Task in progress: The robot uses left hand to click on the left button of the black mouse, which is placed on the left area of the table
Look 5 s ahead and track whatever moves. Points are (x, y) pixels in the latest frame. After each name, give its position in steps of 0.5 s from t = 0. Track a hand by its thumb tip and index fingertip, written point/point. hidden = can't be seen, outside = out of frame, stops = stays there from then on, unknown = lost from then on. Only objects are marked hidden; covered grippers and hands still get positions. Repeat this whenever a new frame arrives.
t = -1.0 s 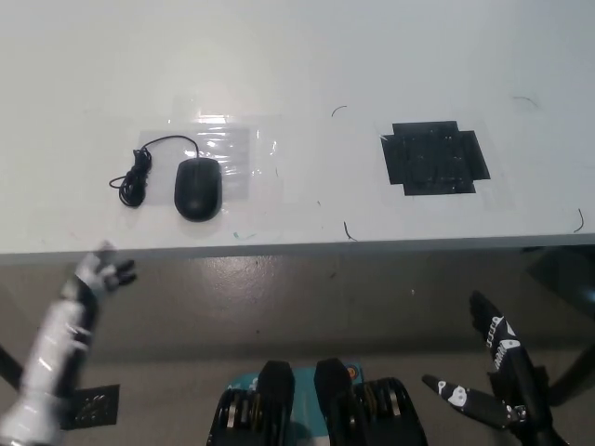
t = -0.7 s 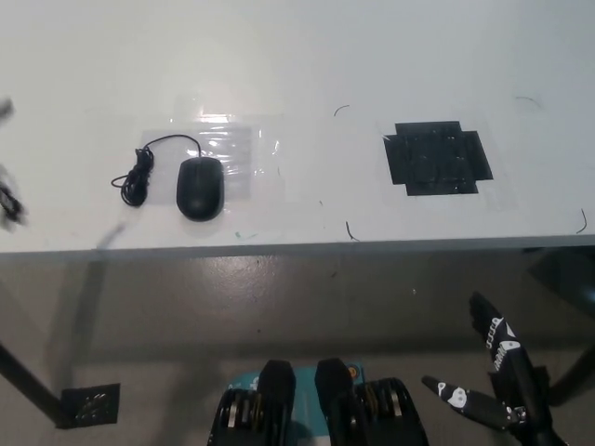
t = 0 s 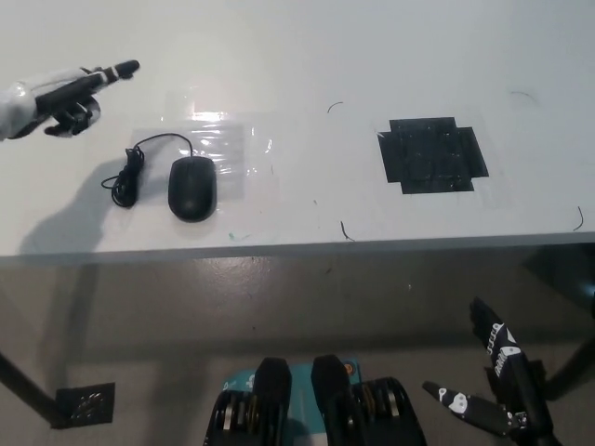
left robot hand: (136, 65)/(127, 75) (144, 65)/(124, 97) (190, 83)/(161, 115) (211, 105)/(178, 132) (209, 117)/(175, 140) (223, 129)/(187, 150) (227, 135)/(190, 156) (228, 139)/(190, 159) (230, 143)/(192, 160) (222, 39)/(195, 72) (220, 3)/(219, 31)

